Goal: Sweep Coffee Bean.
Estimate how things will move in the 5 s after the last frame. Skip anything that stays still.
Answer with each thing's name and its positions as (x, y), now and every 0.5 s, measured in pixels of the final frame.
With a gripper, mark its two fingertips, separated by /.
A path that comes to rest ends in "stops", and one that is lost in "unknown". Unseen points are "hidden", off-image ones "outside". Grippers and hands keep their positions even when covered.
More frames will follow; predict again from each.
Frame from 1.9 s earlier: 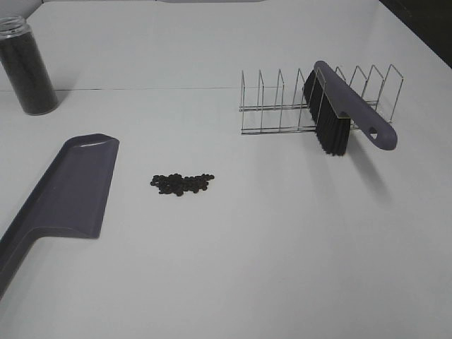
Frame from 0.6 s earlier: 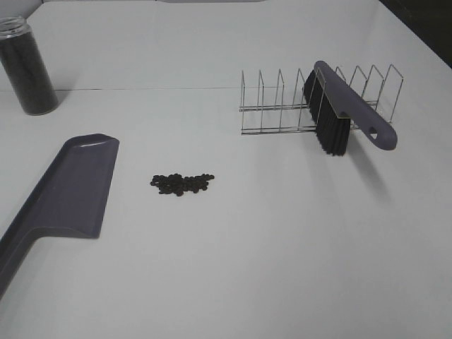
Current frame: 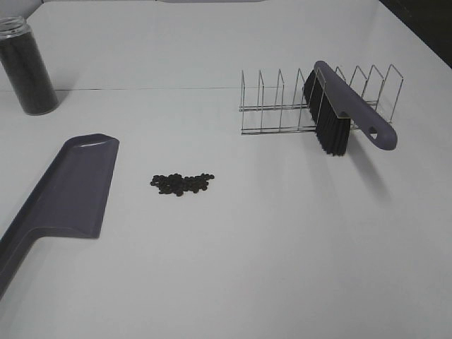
left black gripper: outside outside outside outside outside outside outside outside outside (0, 219)/(19, 215) (0, 242)/(27, 239)

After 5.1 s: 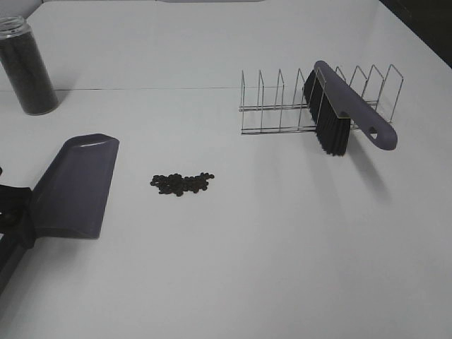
purple-gray dustpan: (59, 203) (59, 203) (59, 203) (59, 202) (52, 196) (60, 167) (65, 169) (71, 170) (71, 173) stops
left black gripper: (0, 249)/(30, 247) (0, 263)/(42, 262) (0, 263)/(44, 261) (1, 257)/(25, 261) (0, 250)/(15, 254) (0, 222)/(18, 229) (4, 218)/(25, 224) (8, 214)/(31, 220) (7, 216)/(30, 223) (7, 218)/(31, 225) (8, 220)/(32, 226)
right black gripper: outside outside outside outside outside outside outside outside outside (324, 67)/(368, 64) (325, 89)/(363, 85)

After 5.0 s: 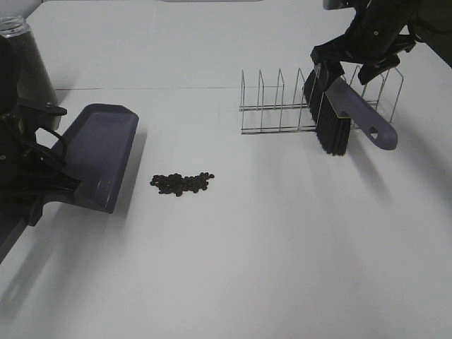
purple-gray dustpan: (71, 176) (71, 176) (71, 177) (71, 177) (71, 177) (70, 176) (72, 175) (75, 173) (77, 179) (82, 194) (85, 198)
purple-gray brush with black bristles: (343, 108) (343, 108) (343, 109) (357, 91) (382, 50) (397, 66) (401, 116) (390, 147) (363, 152) (334, 157) (298, 173)
left black gripper: (8, 220)/(32, 226) (9, 220)/(33, 226) (10, 220)/(34, 227) (10, 220)/(34, 227) (10, 220)/(34, 227) (9, 219)/(33, 226) (10, 217)/(33, 224) (12, 214)/(35, 221) (15, 221)/(39, 227) (24, 236)/(49, 243) (26, 239)/(50, 247)
right black gripper: (325, 89)/(363, 85) (328, 110)/(361, 105) (331, 112)/(357, 107) (337, 91)/(366, 84) (358, 47)/(393, 37) (374, 58)/(413, 48) (380, 105)/(422, 97) (369, 137)/(410, 131) (334, 141)/(373, 133) (295, 143)/(329, 135) (261, 158)/(290, 149)

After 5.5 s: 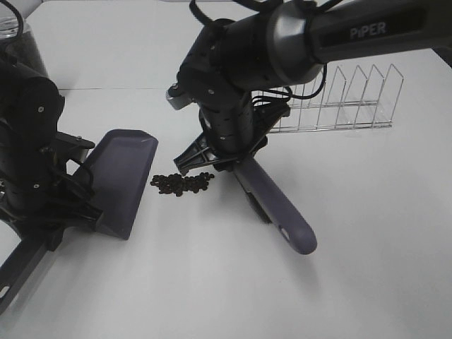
purple-gray dustpan: (88, 203) (90, 206) (91, 209) (92, 210) (92, 210) (92, 211) (92, 211) (92, 212) (90, 215) stops
purple-gray brush with black bristles: (259, 190) (222, 207) (189, 220) (167, 220) (151, 214) (144, 204) (169, 171) (197, 152) (210, 189) (157, 215) (142, 187)
pile of dark coffee beans: (182, 184) hidden hidden hidden hidden hidden hidden (95, 193) (93, 195) stops
left black gripper: (28, 243)/(52, 251) (28, 247)/(54, 255) (30, 251)/(56, 259) (31, 253)/(58, 261) (32, 254)/(59, 262) (32, 254)/(59, 262) (33, 254)/(60, 262) (32, 256)/(60, 264) (28, 259)/(55, 267) stops
right black gripper: (225, 174)/(249, 165) (187, 187)/(212, 178) (154, 196)/(181, 188) (134, 194)/(163, 186) (122, 189)/(152, 180) (116, 179)/(148, 171) (142, 152)/(173, 143) (170, 137)/(200, 129) (181, 173)/(207, 163) (126, 198)/(155, 188) (117, 167)/(148, 160)

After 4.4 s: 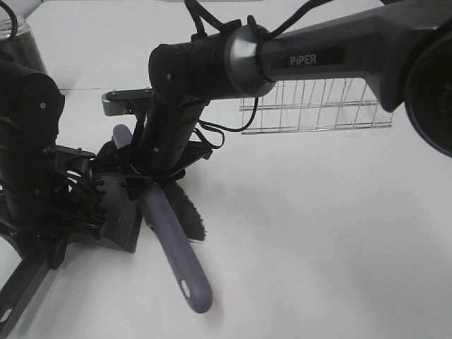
purple-gray brush with black bristles: (165, 215) (141, 198) (158, 144) (211, 111) (294, 116) (350, 123) (377, 145) (377, 162) (359, 139) (349, 120) (348, 119)
right black gripper: (133, 198)/(161, 189) (115, 178)/(146, 171) (137, 124)/(168, 119) (186, 93)/(217, 85) (260, 102)/(292, 89) (316, 109)/(348, 95) (349, 131)/(379, 118) (352, 148)/(380, 136) (338, 125)/(364, 116) (331, 107)/(356, 99) (330, 107)/(356, 99)

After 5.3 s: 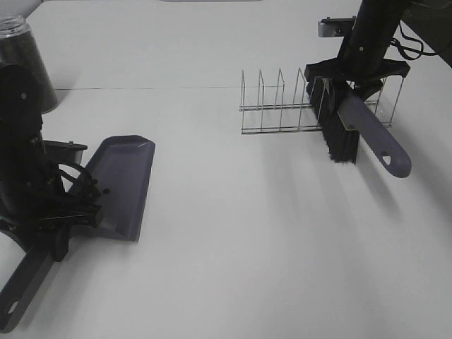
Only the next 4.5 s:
purple-gray dustpan: (89, 208) (91, 207) (94, 205) (94, 205) (94, 205) (100, 197) (112, 180) (124, 165) (131, 169) (131, 169)
purple-gray brush with black bristles: (352, 121) (351, 119) (344, 98) (347, 111) (345, 108) stops
pile of dark coffee beans: (88, 192) (91, 191) (93, 189) (93, 189) (93, 189) (98, 182) (111, 167) (122, 154) (127, 160) (127, 160)
left black gripper: (30, 254)/(58, 261) (33, 253)/(61, 261) (36, 251)/(64, 258) (36, 251)/(64, 258) (36, 251)/(64, 258) (44, 242)/(71, 248) (62, 222)/(88, 228) (79, 205)/(104, 209) (88, 210)/(117, 210) (70, 192)/(120, 188)
right black gripper: (333, 110)/(360, 101) (332, 108)/(359, 99) (327, 88)/(354, 79) (330, 103)/(356, 94) (322, 82)/(352, 78) (334, 67)/(369, 65) (369, 60)/(410, 58) (404, 53)/(449, 50) (418, 46)/(451, 44) (418, 45)/(451, 43)

